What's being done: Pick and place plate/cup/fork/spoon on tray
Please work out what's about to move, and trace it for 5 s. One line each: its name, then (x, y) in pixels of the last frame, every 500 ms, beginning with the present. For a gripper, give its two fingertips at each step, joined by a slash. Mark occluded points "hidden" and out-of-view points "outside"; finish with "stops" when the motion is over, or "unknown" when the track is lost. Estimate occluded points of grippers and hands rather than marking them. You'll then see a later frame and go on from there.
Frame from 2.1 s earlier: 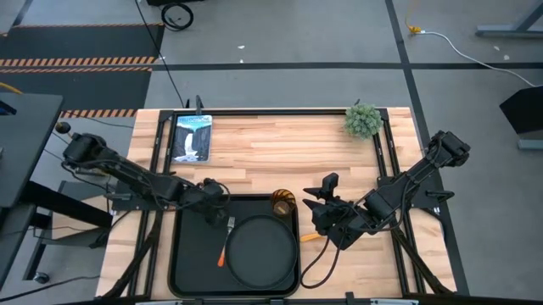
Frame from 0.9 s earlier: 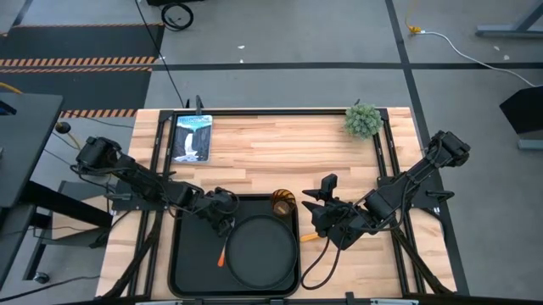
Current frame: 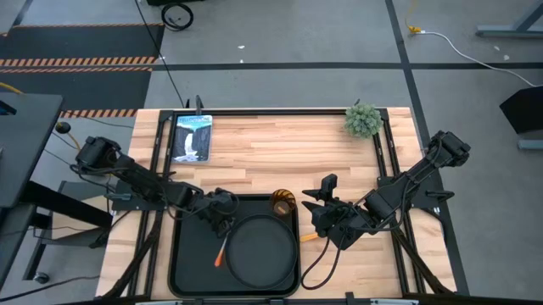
fork with orange handle: (224, 242) (221, 247) (221, 249) (217, 249) stops
left gripper: (226, 234)/(231, 230) (223, 236)/(227, 232) (216, 238)/(223, 230) (211, 240)/(219, 232) (211, 240)/(219, 232) (209, 242)/(216, 233) (208, 244)/(213, 235) (214, 245)/(217, 237) (218, 247)/(221, 239) stops
right gripper: (302, 202)/(302, 191) (301, 202)/(301, 191) (301, 202)/(301, 191) (301, 203)/(301, 192) (303, 208)/(303, 197) (315, 221)/(314, 209) (327, 233)/(326, 220) (327, 235)/(326, 223) (328, 237)/(326, 225) stops

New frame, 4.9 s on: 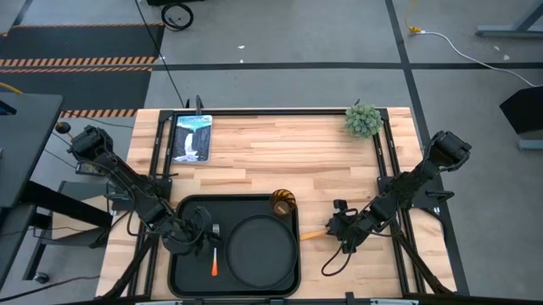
spoon with yellow-orange handle: (327, 232) (327, 231) (325, 228) (316, 224) (300, 226) (294, 225) (294, 226) (294, 226) (289, 227) (278, 229) (242, 237)
left gripper: (220, 245)/(222, 238) (227, 243)/(229, 235) (233, 238)/(235, 231) (241, 233)/(242, 225) (259, 238)/(260, 222) (281, 236)/(277, 218) (281, 234)/(278, 222) (281, 232)/(280, 225) (277, 232)/(276, 228) (266, 234)/(265, 231) (230, 243)/(229, 240)
right gripper: (327, 234)/(327, 230) (329, 232)/(328, 228) (327, 229)/(326, 225) (319, 226)/(318, 222) (304, 226)/(303, 223) (298, 225)/(297, 222) (297, 226)/(297, 223) (297, 227)/(296, 225) (299, 229)/(297, 224) (303, 232)/(301, 219) (312, 236)/(310, 221)

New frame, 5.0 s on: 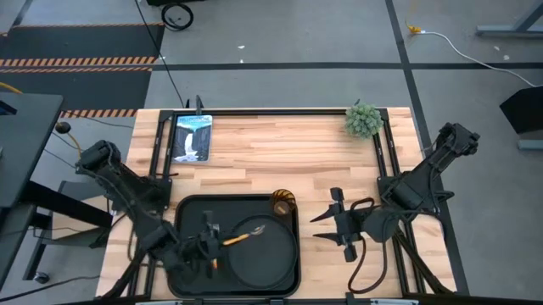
spoon with yellow-orange handle: (242, 237) (216, 224) (199, 219) (192, 239) (195, 248) (196, 249) (197, 247) (196, 248) (198, 250) stops
left gripper: (230, 243)/(229, 240) (209, 229)/(207, 226) (198, 223)/(194, 220) (191, 242)/(187, 240) (195, 252)/(191, 249) (196, 255)/(192, 253) (196, 255)/(192, 254) (197, 258)/(192, 255) (196, 259)/(189, 255) (195, 254)/(186, 248) (194, 239)/(186, 232)
right gripper: (312, 236)/(310, 221) (307, 217)/(304, 204) (299, 170)/(300, 158) (288, 179)/(288, 167) (284, 187)/(285, 174) (283, 191)/(284, 179) stops

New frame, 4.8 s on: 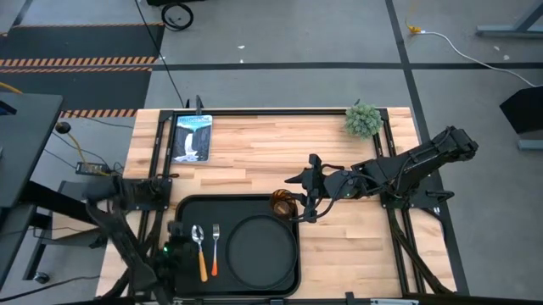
left gripper: (193, 244)/(184, 238) (195, 232)/(190, 224) (196, 236)/(192, 228) (197, 239)/(195, 233) (199, 240)/(197, 234) (202, 246)/(200, 239) (205, 248)/(202, 242) (206, 247)/(202, 242) (206, 247)/(200, 242) (202, 255)/(198, 249) (201, 262)/(199, 256)
right gripper: (283, 193)/(284, 181) (283, 193)/(283, 181) (283, 194)/(283, 181) (283, 194)/(283, 181) (283, 194)/(283, 181) (283, 195)/(283, 182) (285, 195)/(286, 182) (289, 194)/(289, 182) (292, 196)/(292, 183) (293, 200)/(293, 187) (294, 202)/(294, 189)

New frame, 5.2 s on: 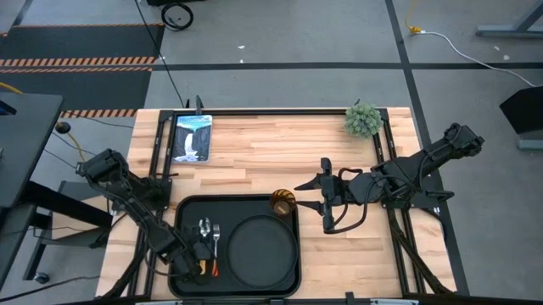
left gripper: (202, 263)/(199, 258) (199, 247)/(195, 238) (208, 224)/(205, 217) (216, 200)/(215, 196) (218, 187)/(217, 184) (215, 181)/(215, 178) (212, 175)/(212, 172) (213, 184)/(213, 181) (212, 194)/(212, 191) stops
right gripper: (294, 202)/(294, 189) (297, 206)/(297, 193) (312, 194)/(312, 183) (327, 181)/(327, 172) (333, 171)/(333, 163) (335, 161)/(335, 156) (336, 152)/(336, 149) (333, 176)/(333, 174) stops

